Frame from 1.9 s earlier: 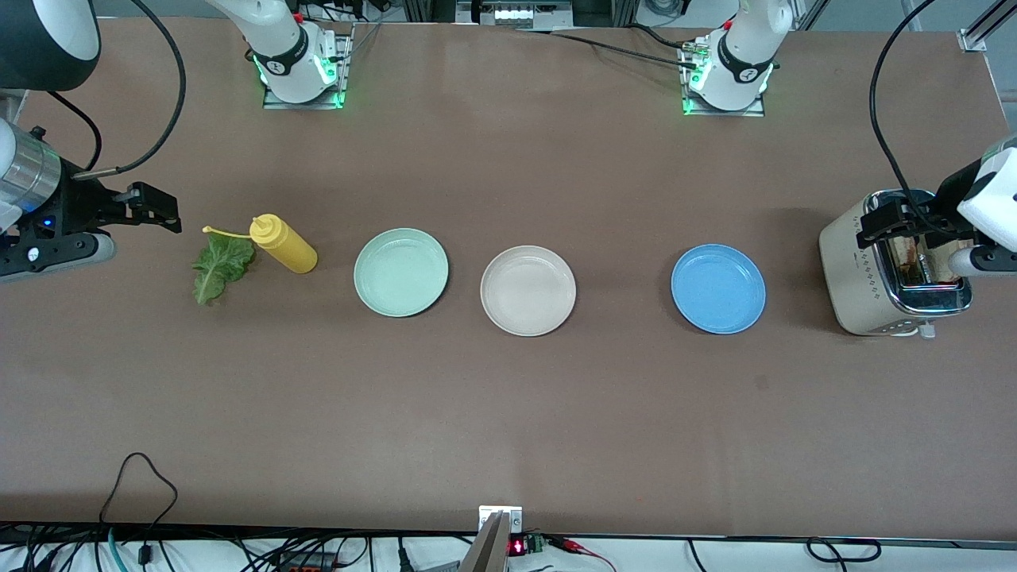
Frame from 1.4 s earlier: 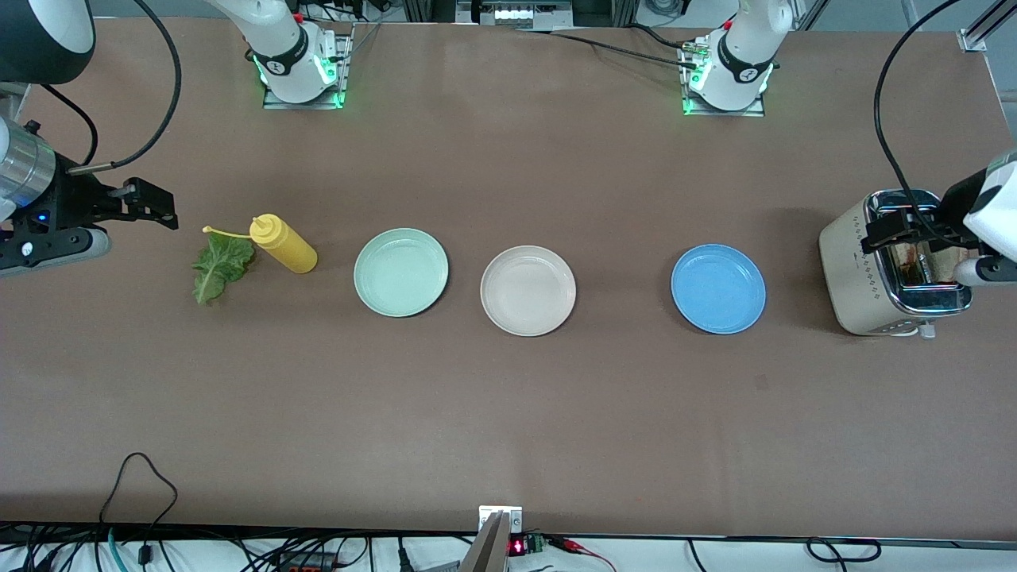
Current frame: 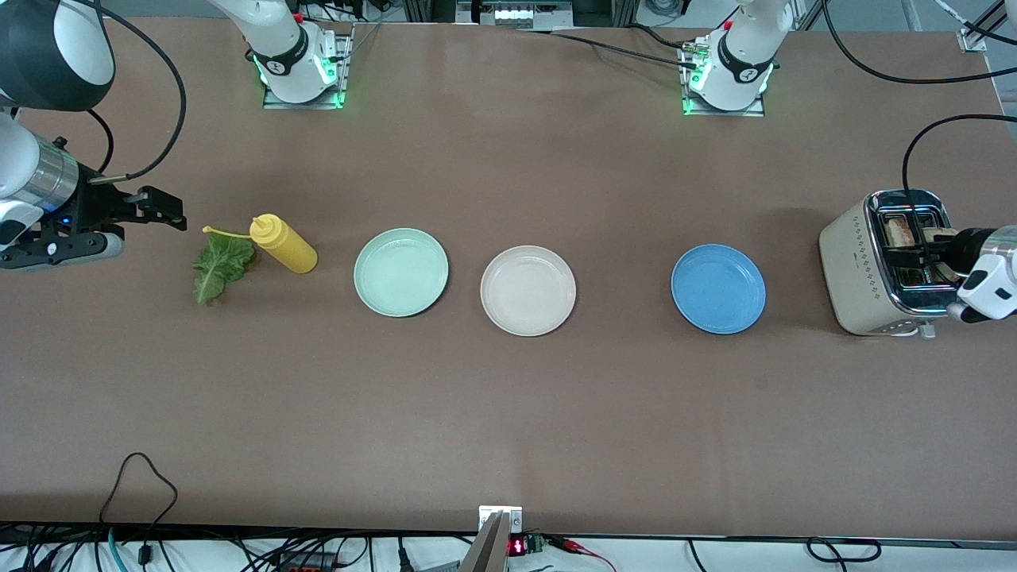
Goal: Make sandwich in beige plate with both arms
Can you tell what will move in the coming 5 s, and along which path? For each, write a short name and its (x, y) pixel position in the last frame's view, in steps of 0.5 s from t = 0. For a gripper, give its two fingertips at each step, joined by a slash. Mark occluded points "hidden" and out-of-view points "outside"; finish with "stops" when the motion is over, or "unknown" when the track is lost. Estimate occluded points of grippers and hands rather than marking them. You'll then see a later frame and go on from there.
bread slice: (906, 254) (906, 254) (908, 253) (894, 227) (718, 212) (594, 244) (531, 271) (518, 281) (517, 286) stops
robot's left gripper: (885, 252)/(933, 241) (882, 244)/(904, 239) (903, 239)/(908, 238) (911, 213)/(916, 212) (734, 177)/(739, 179) (584, 231)/(588, 233) (532, 256)/(536, 257) (530, 265)/(534, 267) (528, 273)/(538, 277) (534, 292)/(566, 306) (605, 311)/(643, 328)
robot's right gripper: (124, 235)/(181, 225) (137, 232)/(192, 222) (143, 233)/(198, 223) (147, 236)/(200, 224) (133, 226)/(182, 208) (133, 236)/(172, 206) (155, 247)/(176, 206) (189, 249)/(203, 206) (222, 254)/(234, 214) (264, 260)/(274, 222) (280, 261)/(289, 223)

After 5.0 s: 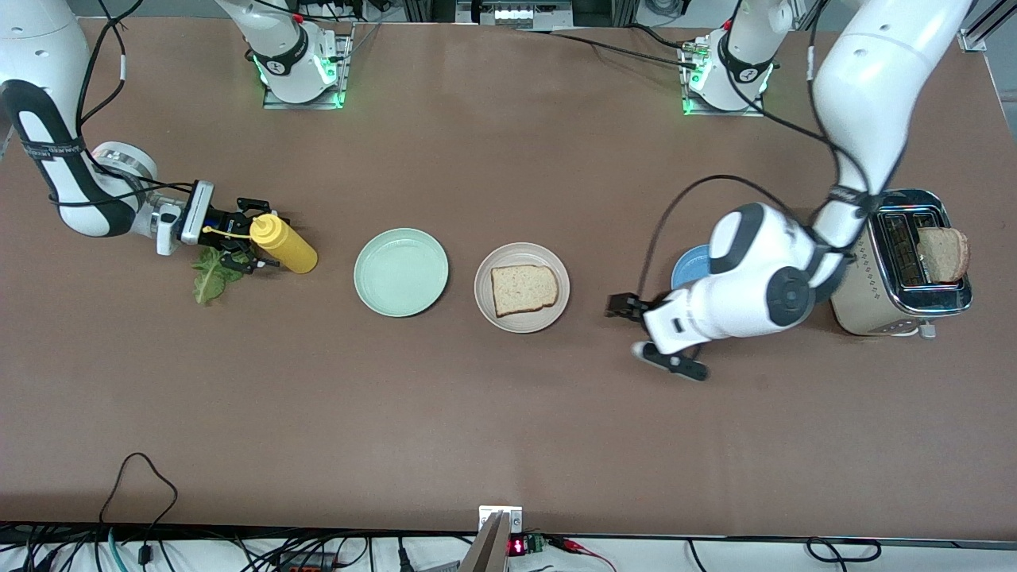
yellow mustard bottle: (283, 243) (285, 244) (275, 247) (299, 244) (356, 238) (412, 238) (451, 236) (456, 235) (414, 238) (338, 238) (284, 238)
robot's left gripper: (611, 312)/(650, 329) (733, 329)/(783, 335) (810, 313)/(871, 316) (859, 267)/(926, 264) (854, 255)/(917, 252) (848, 252)/(910, 249) (845, 257)/(905, 254) (839, 261)/(898, 258) (837, 261)/(895, 259) (837, 258)/(896, 257) (860, 250)/(923, 248)
robot's right gripper: (280, 261)/(290, 223) (294, 258)/(300, 232) (280, 272)/(287, 248) (298, 261)/(306, 237) (341, 255)/(353, 232) (399, 253)/(412, 232) (450, 247)/(460, 229) (455, 248)/(464, 231) (406, 250)/(419, 231) (302, 257)/(312, 233) (291, 253)/(295, 229)

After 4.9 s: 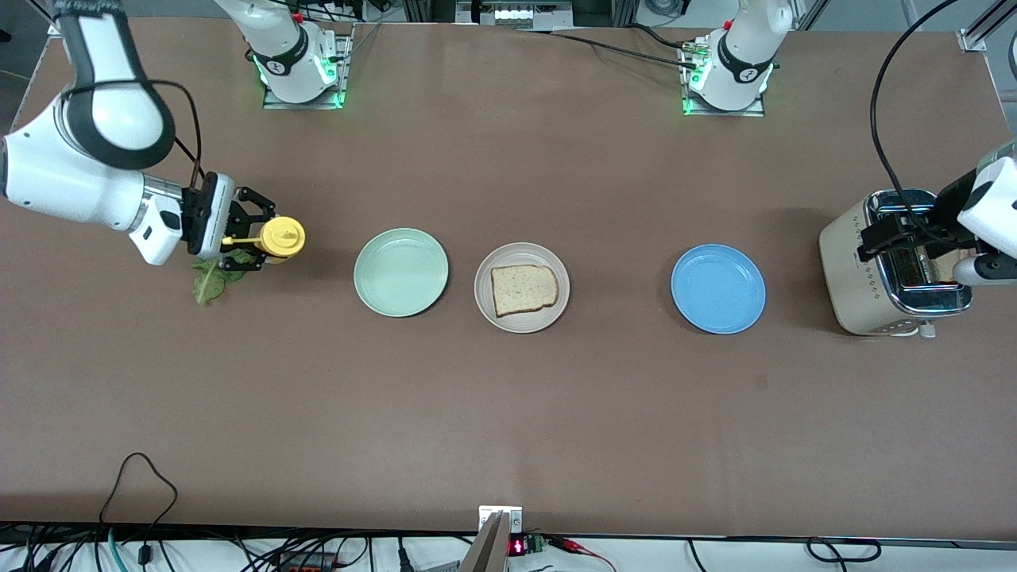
yellow mustard bottle: (281, 238) (292, 235) (307, 243) stops
robot's left gripper: (861, 256)/(924, 254) (859, 241)/(921, 239) (863, 240)/(925, 237) (867, 239)/(930, 236) (866, 230)/(930, 228) stops
robot's right gripper: (285, 256)/(290, 231) (303, 250)/(305, 228) (316, 255)/(319, 235) (317, 257)/(320, 237) (294, 269)/(303, 230) (233, 275)/(243, 237) (175, 279)/(194, 238) (164, 278)/(187, 245) (164, 265)/(194, 248) (148, 255)/(187, 256) (163, 258)/(202, 265)

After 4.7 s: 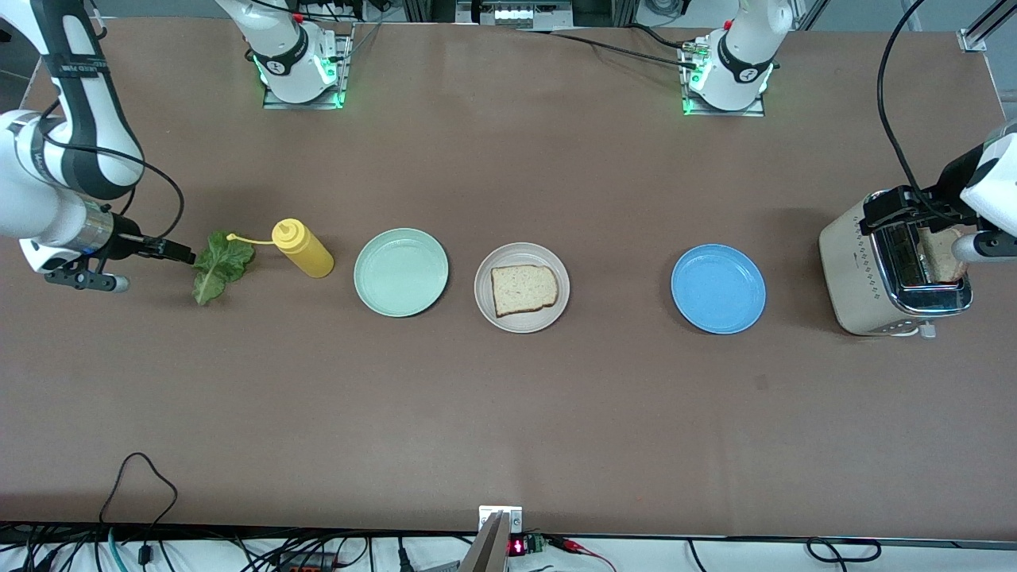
green lettuce leaf: (221, 264) (221, 264) (221, 264) (223, 264) (221, 264) (170, 224) (179, 182) (329, 191) (430, 223) (487, 246) (504, 258)
robot's right gripper: (151, 253)/(191, 259) (168, 265)/(207, 273) (179, 277)/(217, 283) (193, 281)/(216, 283) (201, 285)/(204, 285) (143, 250)/(146, 250) (144, 208)/(146, 208) (297, 211)/(299, 212) (401, 236)/(403, 238) (459, 250)/(460, 252) (477, 257)/(479, 258)

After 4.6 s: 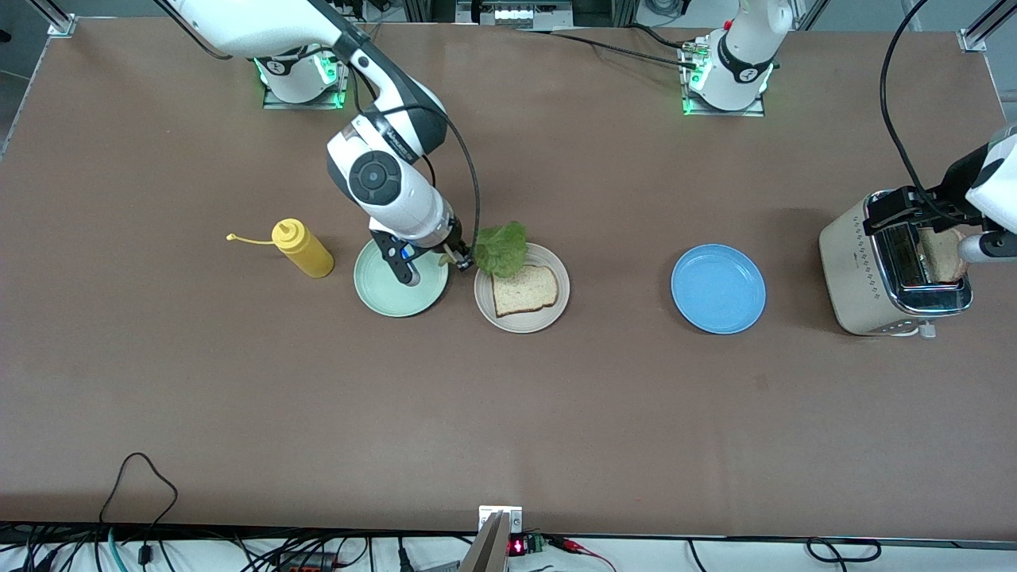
green lettuce leaf: (496, 249) (506, 260) (517, 270) stops
robot's left gripper: (867, 229)/(930, 227) (869, 230)/(932, 227) (876, 230)/(939, 227) (876, 230)/(939, 227) (876, 231)/(939, 227) (874, 230)/(936, 227) (864, 246)/(923, 242) (939, 264)/(986, 247) (937, 263)/(980, 247) (937, 255)/(964, 246) (949, 244)/(955, 243)
robot's right gripper: (464, 252)/(465, 254) (479, 258)/(480, 260) (489, 274)/(490, 275) (491, 274)/(497, 283) (469, 273)/(491, 304) (388, 255)/(425, 283) (268, 242)/(321, 250) (190, 218)/(246, 216) (119, 221)/(175, 211) (108, 226)/(170, 215) (99, 229)/(161, 222)

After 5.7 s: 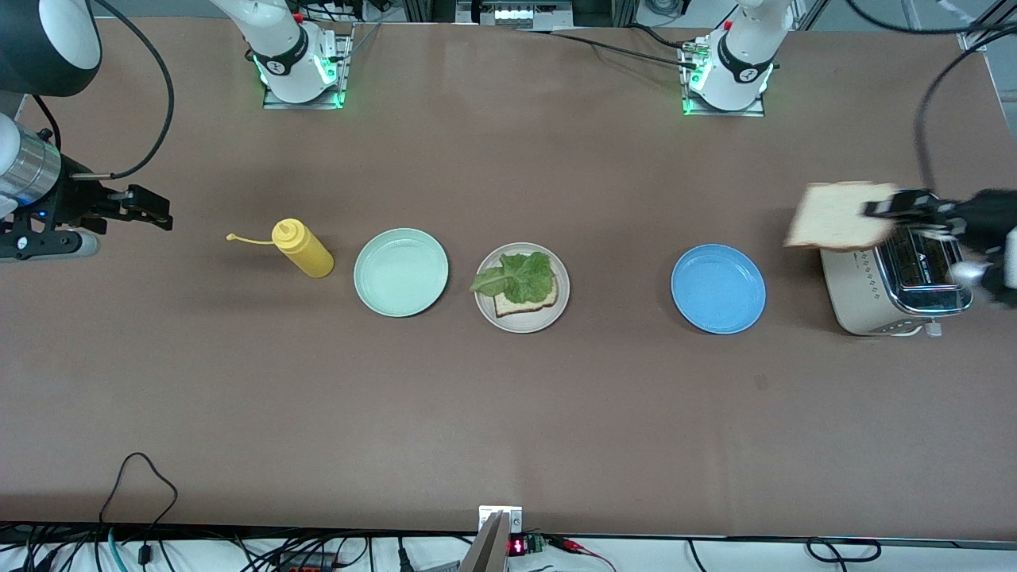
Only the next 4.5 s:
bread slice: (842, 216) (657, 256) (563, 267) (528, 282) (520, 280) (518, 284) (522, 292) stops
robot's left gripper: (861, 210)/(865, 213) (672, 249)/(676, 252) (559, 255)/(564, 257) (537, 277)/(541, 278) (527, 270)/(530, 271) (527, 276)/(534, 278) (538, 292)/(561, 299) (552, 299)/(578, 309) (610, 278)/(642, 296) (721, 278)/(765, 296)

